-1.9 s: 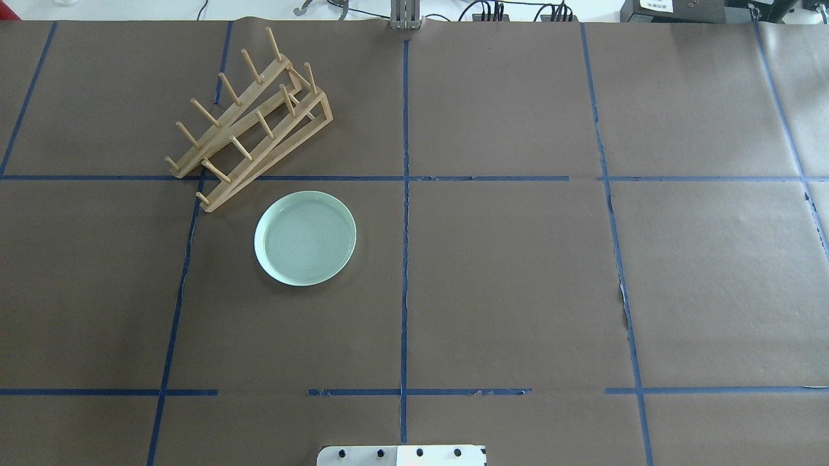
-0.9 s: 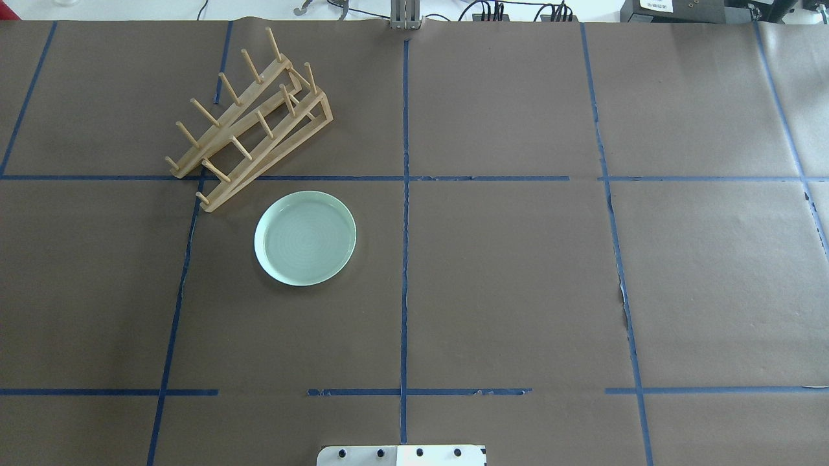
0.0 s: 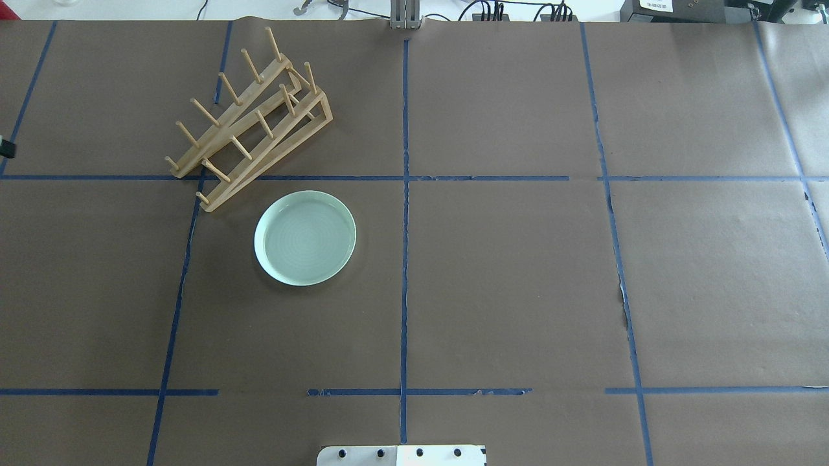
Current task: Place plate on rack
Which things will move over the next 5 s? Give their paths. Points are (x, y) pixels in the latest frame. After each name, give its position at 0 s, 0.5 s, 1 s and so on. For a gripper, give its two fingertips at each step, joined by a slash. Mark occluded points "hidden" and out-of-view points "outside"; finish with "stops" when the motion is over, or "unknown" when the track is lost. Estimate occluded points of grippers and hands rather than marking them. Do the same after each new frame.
pale green plate: (306, 238) (306, 238) (306, 238) (306, 238) (306, 238) (305, 238) (303, 237) (303, 202) (296, 135) (277, 49) (261, 1)
robot's left gripper: (31, 161)/(83, 153) (211, 208)/(263, 198) (292, 234)/(343, 227) (315, 231)/(360, 229) (322, 229)/(365, 229) (328, 231)/(366, 231) (340, 235)/(356, 235) (351, 207)/(352, 206) (342, 91)/(343, 90) outside outside

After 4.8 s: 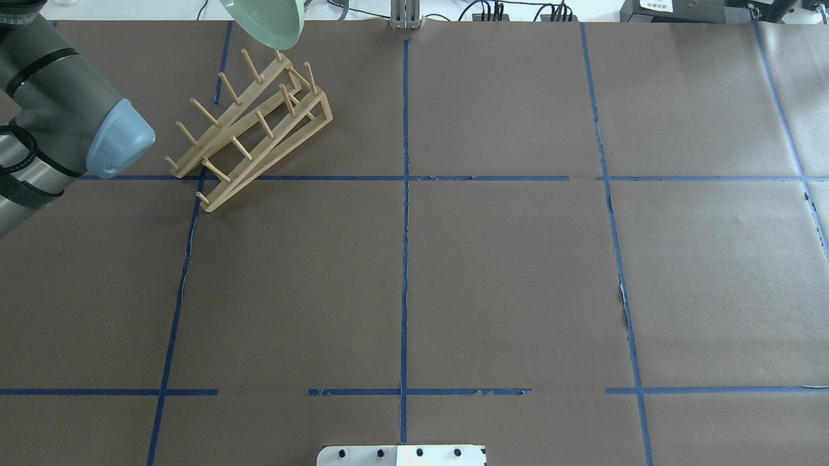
pale green plate: (262, 0) (258, 2) (257, 6) (264, 20) (270, 35) (272, 45) (278, 57) stops
robot's left gripper: outside outside outside outside outside (270, 2)/(270, 0) (276, 19)/(276, 17) (279, 25)/(280, 22) (259, 27)/outside (155, 61)/(186, 28) outside/(45, 75)

